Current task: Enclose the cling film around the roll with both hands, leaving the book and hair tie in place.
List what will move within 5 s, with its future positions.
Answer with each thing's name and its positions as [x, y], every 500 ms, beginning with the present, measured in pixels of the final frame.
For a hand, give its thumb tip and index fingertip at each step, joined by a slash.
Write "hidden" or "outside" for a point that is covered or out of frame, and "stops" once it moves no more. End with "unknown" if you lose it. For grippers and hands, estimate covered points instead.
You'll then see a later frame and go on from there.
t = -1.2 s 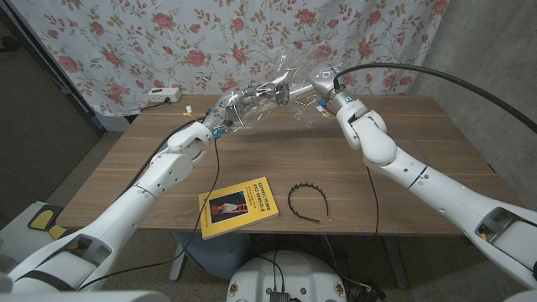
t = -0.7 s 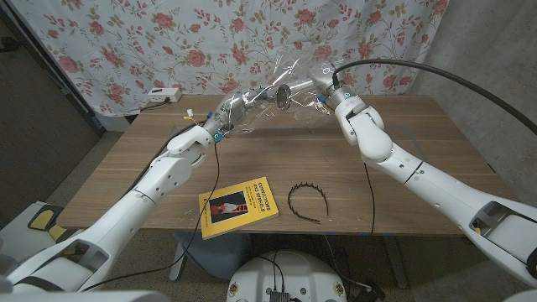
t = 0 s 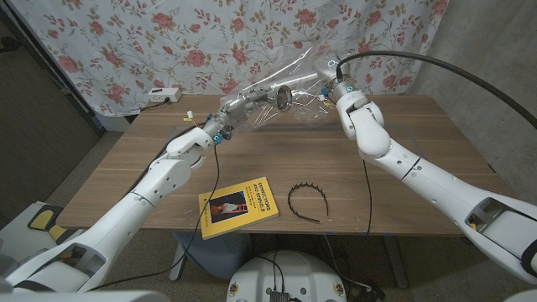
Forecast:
cling film roll: [273, 86] [274, 82] [268, 79] [262, 75] [258, 74] [256, 74] [256, 75] [253, 77] [248, 83] [243, 89] [241, 94]
stemmed glass: [268, 99] [269, 101] [266, 103] [262, 106] [259, 106] [259, 105] [259, 104] [259, 104] [258, 105] [253, 106] [249, 106]
left hand: [264, 102]/[273, 91] [264, 104]/[272, 95] [262, 106]/[269, 97] [259, 109]/[266, 100] [257, 109]/[264, 100] [255, 108]/[263, 99] [256, 107]/[263, 98] [256, 107]/[263, 98] [253, 108]/[261, 99] [248, 110]/[256, 101] [244, 110]/[252, 101]
right hand: [311, 81]/[308, 68] [314, 76]/[310, 64] [310, 73]/[306, 60] [307, 70]/[301, 56] [304, 69]/[298, 55] [304, 70]/[297, 55] [304, 71]/[297, 56] [301, 72]/[294, 56] [299, 75]/[290, 60] [295, 80]/[287, 64] [293, 84]/[284, 68]

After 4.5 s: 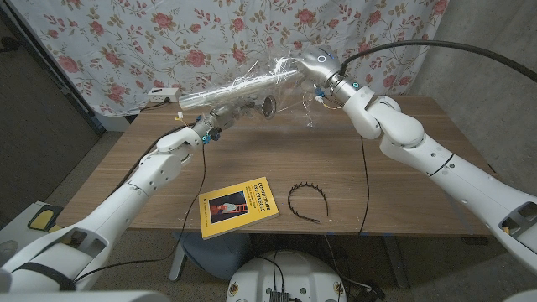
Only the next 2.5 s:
cling film roll: [243, 89] [241, 94] [239, 97] [238, 99] stops
right hand: [295, 80]/[287, 64] [293, 84]/[284, 68] [292, 87]/[283, 71] [292, 89]/[283, 73] [292, 91]/[283, 76] [292, 93]/[283, 78]

